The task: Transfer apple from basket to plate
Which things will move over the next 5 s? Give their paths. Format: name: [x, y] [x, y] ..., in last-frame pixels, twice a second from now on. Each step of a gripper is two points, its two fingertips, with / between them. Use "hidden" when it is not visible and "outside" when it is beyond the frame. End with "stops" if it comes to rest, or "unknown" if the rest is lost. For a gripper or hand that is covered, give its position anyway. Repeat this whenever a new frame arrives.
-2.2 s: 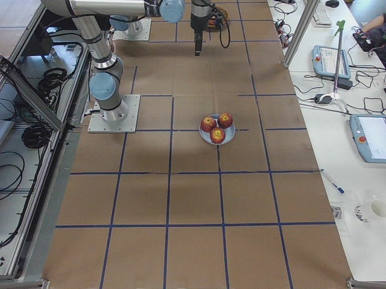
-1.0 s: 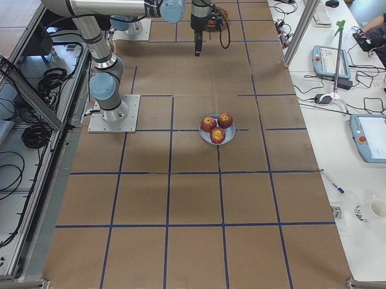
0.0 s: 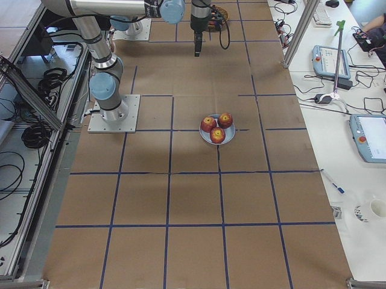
yellow-red apple: hidden hidden hidden hidden hidden hidden hidden [220, 13] [217, 22] [214, 37] [211, 51]
robot's left gripper: outside outside [213, 0]/[212, 8] [214, 5]/[213, 12] [217, 10]/[215, 16] [214, 15]/[212, 21] [214, 18]/[212, 24] [215, 19]/[213, 23] [217, 16]/[217, 20] [212, 32]/[213, 37] [211, 49]/[212, 54]

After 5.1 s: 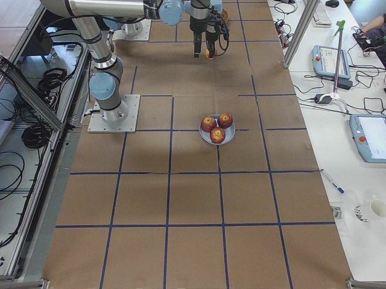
yellow-red apple: [210, 54] [208, 59] stops
robot's left gripper: [210, 52]/[211, 57] [209, 57]/[210, 63] [207, 58]/[209, 66] [210, 45]/[212, 54] [208, 1]/[208, 10] outside stops
robot's right gripper: [196, 45]/[196, 57] [196, 45]/[196, 57] [196, 45]/[196, 57] [196, 45]/[196, 57] [196, 45]/[196, 57] [196, 45]/[196, 57] [199, 43]/[198, 55] [207, 36]/[206, 48] [215, 34]/[214, 44] [216, 44]/[215, 53] [213, 54]/[212, 63]

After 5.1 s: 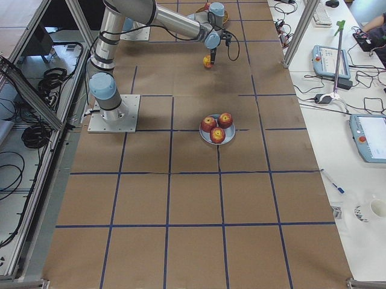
yellow-red apple: [209, 61] [209, 62] [212, 63] [215, 63] [216, 78] [215, 100] [216, 108] [216, 115] [218, 120] stops
robot's right gripper: [213, 55]/[212, 64] [211, 57]/[211, 66] [212, 58]/[211, 63] [216, 54]/[216, 60] [220, 75]/[222, 82] [213, 102]/[216, 111] [211, 111]/[213, 119] [214, 114]/[217, 122] [218, 116]/[220, 124] [219, 111]/[223, 125] [223, 102]/[229, 116]

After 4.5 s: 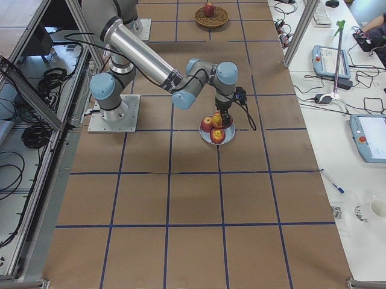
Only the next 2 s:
robot's right gripper: [219, 111]/[224, 125] [223, 100]/[229, 114] [218, 70]/[222, 83] [205, 48]/[207, 60] [198, 44]/[199, 55]

